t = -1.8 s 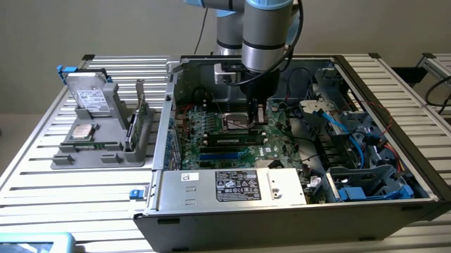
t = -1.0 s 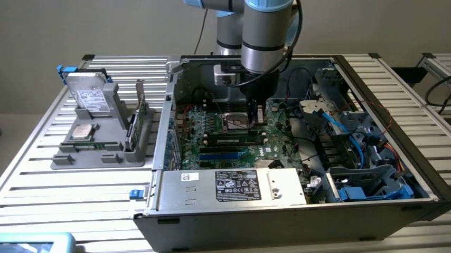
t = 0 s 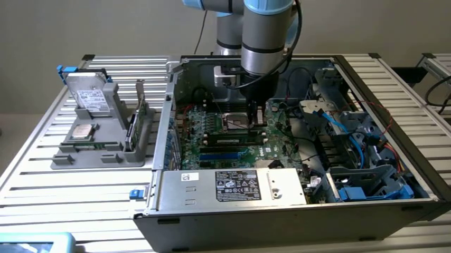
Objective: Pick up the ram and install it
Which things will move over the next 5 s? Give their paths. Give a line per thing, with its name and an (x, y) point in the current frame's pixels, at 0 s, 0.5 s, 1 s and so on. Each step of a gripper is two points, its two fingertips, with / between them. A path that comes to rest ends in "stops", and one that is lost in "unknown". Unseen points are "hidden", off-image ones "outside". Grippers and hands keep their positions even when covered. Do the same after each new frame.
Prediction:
gripper: (252, 135)/(252, 136) (252, 136)/(252, 136) (252, 136)/(252, 136) (252, 134)/(252, 134) (246, 132)/(246, 132) (237, 133)/(237, 133) (232, 134)/(232, 134) stops

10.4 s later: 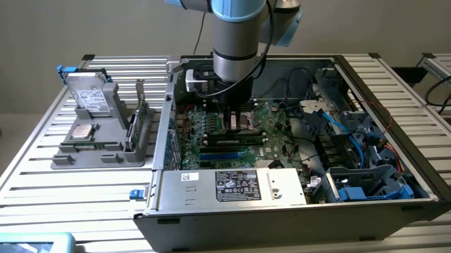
metal CPU socket lever: (233, 122) (233, 122) (233, 122) (233, 122) (233, 122) (233, 122) (233, 122) (233, 122) (236, 122) (247, 123) (259, 123)

